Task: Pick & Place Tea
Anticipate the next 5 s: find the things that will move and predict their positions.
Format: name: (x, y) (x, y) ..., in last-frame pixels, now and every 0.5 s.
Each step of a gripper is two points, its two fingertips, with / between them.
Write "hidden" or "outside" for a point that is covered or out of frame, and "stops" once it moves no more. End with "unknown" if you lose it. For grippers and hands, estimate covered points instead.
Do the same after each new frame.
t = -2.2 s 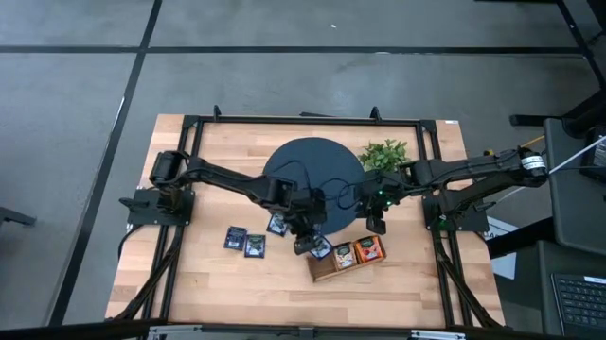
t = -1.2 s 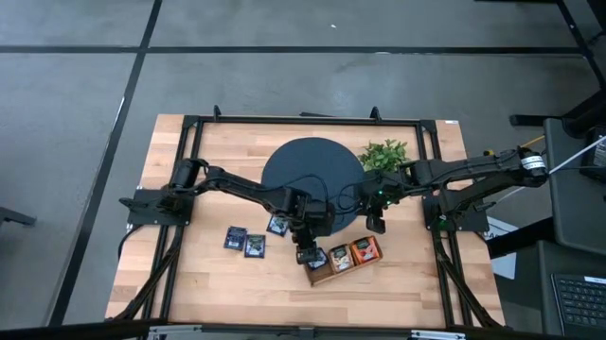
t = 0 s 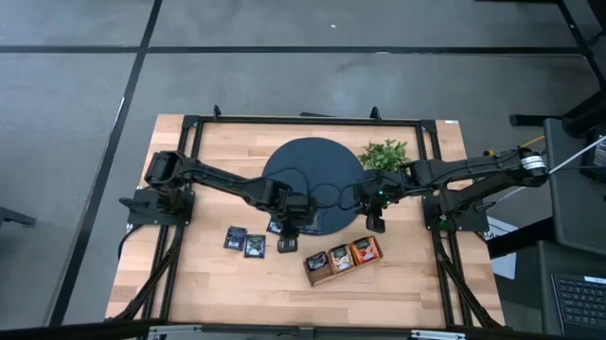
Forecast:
dark blue tea packet: (277, 225) (278, 225) (282, 224) (291, 223) (295, 222) (295, 222) (295, 222) (300, 227) (305, 213) stops
robot's left gripper: (298, 232)/(298, 237) (278, 225)/(279, 229) (271, 226)/(273, 230) (283, 226)/(285, 229) (285, 225)/(286, 228) (288, 225)/(288, 226) (288, 225)/(289, 226) (292, 225)/(292, 227) (291, 206)/(293, 212) (295, 201)/(299, 210) (297, 199)/(299, 208)
robot's right gripper: (355, 214)/(355, 208) (334, 216)/(335, 210) (310, 217)/(310, 212) (308, 216)/(309, 212) (309, 217)/(310, 213) (303, 219)/(305, 215) (299, 216)/(299, 215) (303, 221)/(303, 220) (308, 210)/(308, 210) (307, 211)/(307, 211) (303, 209)/(303, 208)

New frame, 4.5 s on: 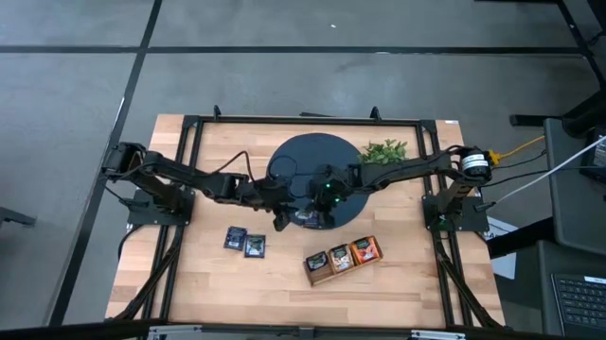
dark blue tea packet: (303, 214) (301, 214) (298, 216) (294, 226) (302, 244) (317, 252) (319, 254) (317, 256) (319, 264) stops
robot's left gripper: (295, 201)/(299, 210) (297, 199)/(299, 208) (298, 207)/(298, 209) (295, 223)/(295, 223) (299, 240)/(299, 240) (312, 248)/(312, 248) (317, 252)/(317, 252) (315, 252)/(315, 252) (313, 245)/(315, 249) (306, 217)/(308, 222) (304, 224)/(305, 227)
robot's right gripper: (307, 211)/(307, 211) (303, 209)/(303, 208) (301, 210)/(302, 209) (309, 231)/(308, 228) (335, 216)/(335, 211) (348, 196)/(350, 191) (357, 193)/(360, 188) (359, 197)/(362, 193) (352, 199)/(354, 195) (341, 208)/(343, 203) (334, 207)/(335, 202)

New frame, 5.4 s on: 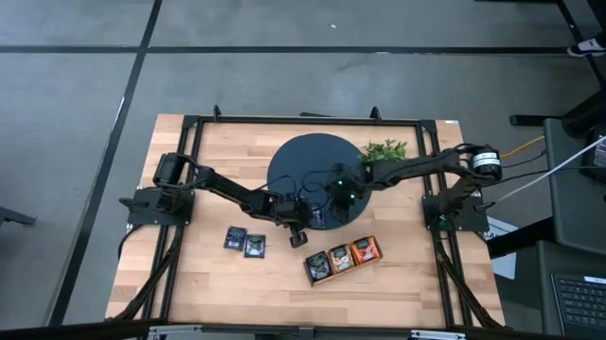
dark blue tea packet: (315, 216) (316, 216) (317, 216) (321, 210) (331, 202) (340, 192) (333, 177) (334, 168) (330, 167) stops
robot's left gripper: (303, 225)/(304, 227) (304, 224)/(304, 226) (307, 222)/(307, 224) (307, 219)/(308, 221) (312, 225)/(312, 226) (318, 207)/(318, 208) (320, 174)/(321, 174) (320, 161)/(321, 158) (328, 160)/(328, 159) stops
robot's right gripper: (330, 211)/(331, 207) (324, 219)/(327, 209) (319, 216)/(321, 209) (320, 215)/(320, 214) (334, 206)/(334, 205) (336, 193)/(336, 193) (339, 177)/(339, 176) (339, 169)/(339, 169) (333, 165)/(333, 165) (339, 159)/(339, 159) (334, 163)/(334, 163)

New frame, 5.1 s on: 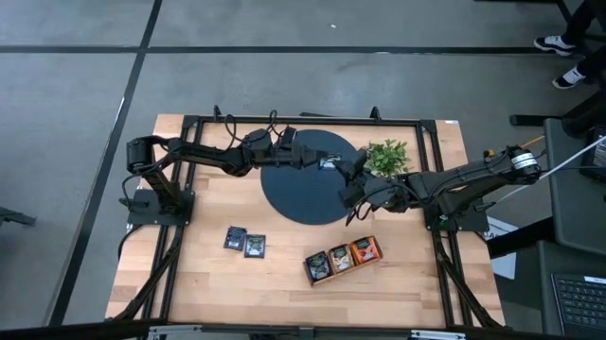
dark blue tea packet: (330, 162) (329, 166) (328, 172) (326, 179) (327, 186) (329, 188) (333, 192) (335, 195) (333, 197) (328, 207) (323, 227)
robot's left gripper: (327, 156)/(328, 154) (328, 158)/(328, 158) (328, 159)/(328, 159) (328, 165)/(328, 165) (328, 178)/(328, 178) (330, 182)/(330, 182) (330, 183)/(329, 183) (329, 191)/(329, 195) (329, 192)/(329, 195) (326, 202)/(326, 202) (319, 230)/(319, 230)
robot's right gripper: (334, 163)/(334, 163) (332, 167)/(332, 166) (333, 171)/(334, 164) (330, 206)/(332, 191) (339, 200)/(343, 187) (331, 196)/(335, 186) (335, 194)/(336, 193) (340, 196)/(340, 196) (339, 196)/(339, 196) (339, 200)/(341, 195) (348, 226)/(348, 218)

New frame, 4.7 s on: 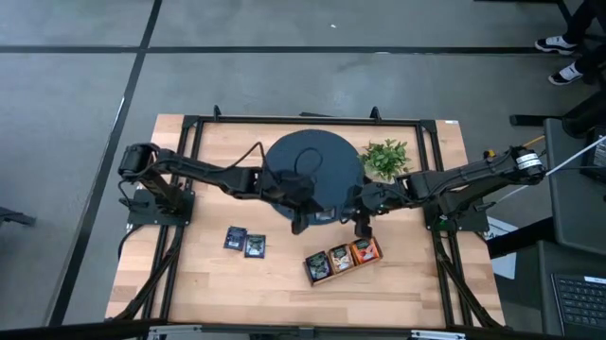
dark blue tea packet: (325, 213) (322, 236) (320, 254) (317, 257) (317, 258) (318, 261) (319, 266) stops
dark blue tea packet: (255, 246) (255, 246) (255, 246) hidden hidden (255, 246) (255, 246) (255, 246) (255, 246) (259, 245) (276, 236)
robot's left gripper: (323, 209)/(323, 209) (316, 241)/(316, 241) (318, 253)/(318, 253) (314, 254)/(314, 254) (315, 251)/(315, 251) (314, 255)/(315, 257) (308, 249)/(310, 255) (275, 249)/(277, 253) (247, 250)/(248, 252) (247, 250)/(247, 250) (271, 244)/(271, 244)
robot's right gripper: (340, 214)/(341, 207) (351, 221)/(352, 213) (349, 207)/(352, 199) (350, 204)/(354, 197) (347, 205)/(350, 197) (347, 205)/(350, 197) (343, 204)/(346, 196) (323, 216)/(324, 207) (315, 224)/(315, 215) (312, 228)/(312, 220) (313, 227)/(313, 220)

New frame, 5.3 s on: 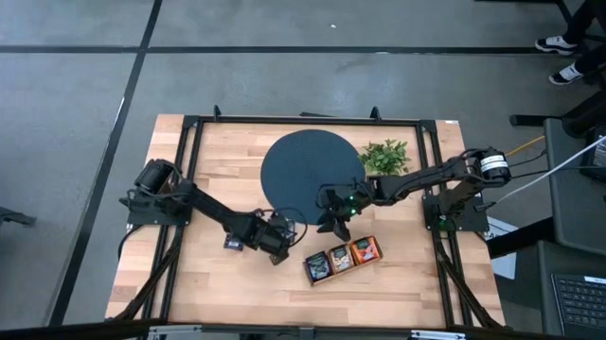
dark blue tea packet: (285, 230) (298, 225) (302, 223) (303, 222) (303, 222) (302, 220) (304, 213) (303, 206) (300, 202) (297, 198) (296, 196)
robot's left gripper: (276, 237)/(276, 237) (289, 232)/(289, 232) (295, 228)/(295, 228) (298, 227)/(298, 227) (301, 222)/(301, 222) (303, 220)/(304, 221) (293, 204)/(293, 204) (294, 194)/(295, 195) (291, 188)/(292, 194) (292, 192)/(292, 198) (294, 197)/(294, 197)
robot's right gripper: (318, 231)/(317, 225) (314, 219)/(315, 213) (315, 221)/(317, 216) (310, 223)/(311, 218) (310, 219)/(310, 216) (310, 215)/(310, 214) (311, 209)/(311, 209) (310, 206)/(310, 206) (307, 200)/(307, 200) (303, 197)/(303, 197) (303, 194)/(303, 194)

